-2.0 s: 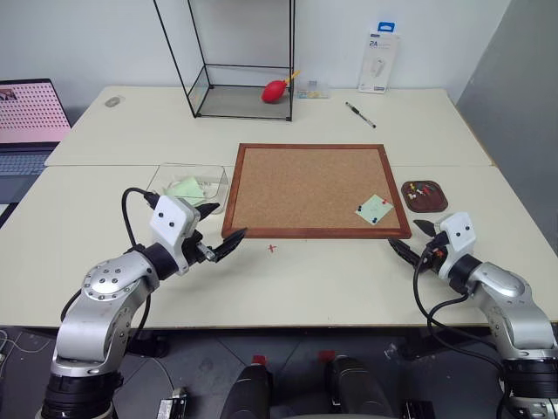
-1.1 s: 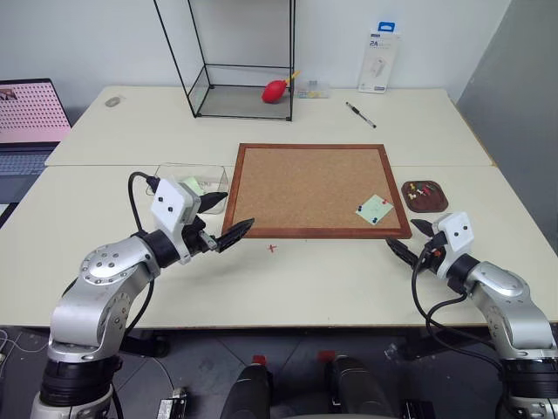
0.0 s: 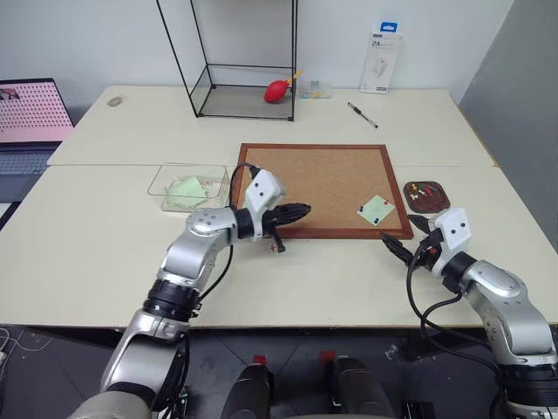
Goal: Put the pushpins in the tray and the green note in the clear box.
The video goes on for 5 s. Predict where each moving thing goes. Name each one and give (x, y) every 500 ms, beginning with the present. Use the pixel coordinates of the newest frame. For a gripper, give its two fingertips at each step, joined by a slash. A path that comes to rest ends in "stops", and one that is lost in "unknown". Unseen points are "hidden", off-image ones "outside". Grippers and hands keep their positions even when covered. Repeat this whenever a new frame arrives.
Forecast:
left gripper: (310, 206)/(311, 209) (319, 224)/(321, 227) (321, 223)/(323, 226) (322, 224)/(324, 227) stops
right gripper: (380, 232)/(407, 215) (373, 216)/(402, 198) (372, 198)/(400, 188) (376, 198)/(394, 192) (381, 200)/(387, 197) (383, 196)/(386, 194) (393, 188)/(395, 186) (418, 187)/(422, 185) (415, 186)/(426, 182) (412, 185)/(429, 179) (399, 184)/(425, 177)

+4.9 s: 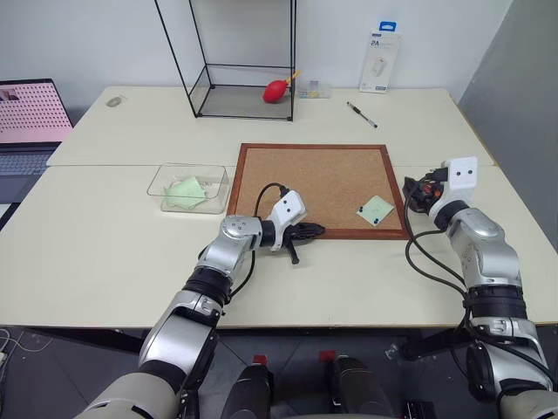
blue pushpin: (375, 220) (375, 220) hidden hidden hidden hidden hidden hidden hidden (417, 196) (417, 196)
right gripper: (405, 177)/(432, 170) (375, 213)/(393, 204) (372, 221)/(378, 217) (371, 209)/(374, 206) (407, 193)/(410, 190) (415, 193)/(418, 190) (409, 198)/(425, 189) (386, 200)/(402, 192) (364, 203)/(380, 196) (354, 202)/(364, 199) (357, 204)/(361, 203)

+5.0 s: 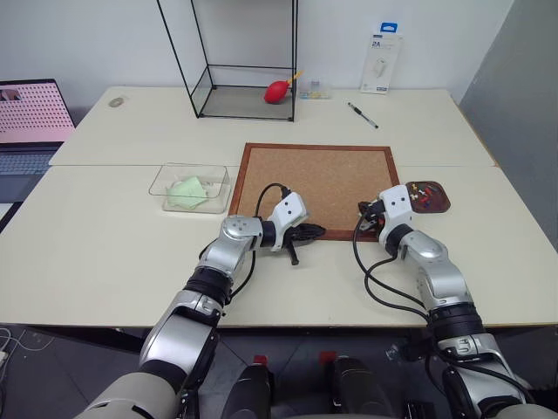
green note: (378, 210) hidden hidden (358, 185) (357, 183) (356, 180) (355, 176) (353, 178) (352, 182) (348, 185) (341, 180)
left gripper: (324, 229)/(326, 231) (324, 227)/(326, 230) (336, 210)/(345, 222) (345, 197)/(356, 211) (350, 194)/(357, 204) (355, 192)/(359, 196) (353, 189)/(356, 192) (351, 186)/(353, 189) (351, 182)/(354, 185) (346, 181)/(348, 183) (337, 178)/(339, 179)
right gripper: (357, 204)/(361, 203) (356, 186)/(358, 183) (347, 181)/(350, 178) (339, 179)/(342, 176) (338, 178)/(340, 175) (337, 177)/(339, 174) (334, 176)/(337, 173) (338, 172)/(341, 169) (345, 167)/(347, 164) (351, 160)/(354, 158) (369, 158)/(371, 156)

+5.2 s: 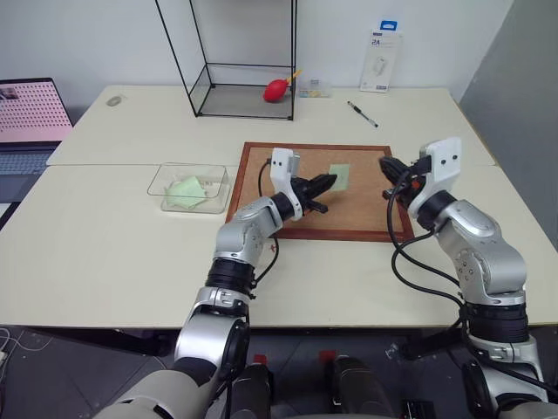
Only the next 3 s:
green note: (338, 177) (332, 166) (330, 167) (303, 161) (190, 154) (191, 175) (199, 191)
left gripper: (336, 175)/(337, 176) (329, 163)/(331, 165) (327, 164)/(329, 166) (300, 158)/(301, 160) (188, 150)/(191, 152) (176, 167)/(187, 165) (171, 178)/(191, 171)
right gripper: (378, 160)/(381, 157) (413, 188)/(419, 186) (411, 188)/(428, 182) (396, 166)/(427, 158) (289, 199)/(310, 162) (278, 207)/(296, 170) (276, 210)/(293, 174)

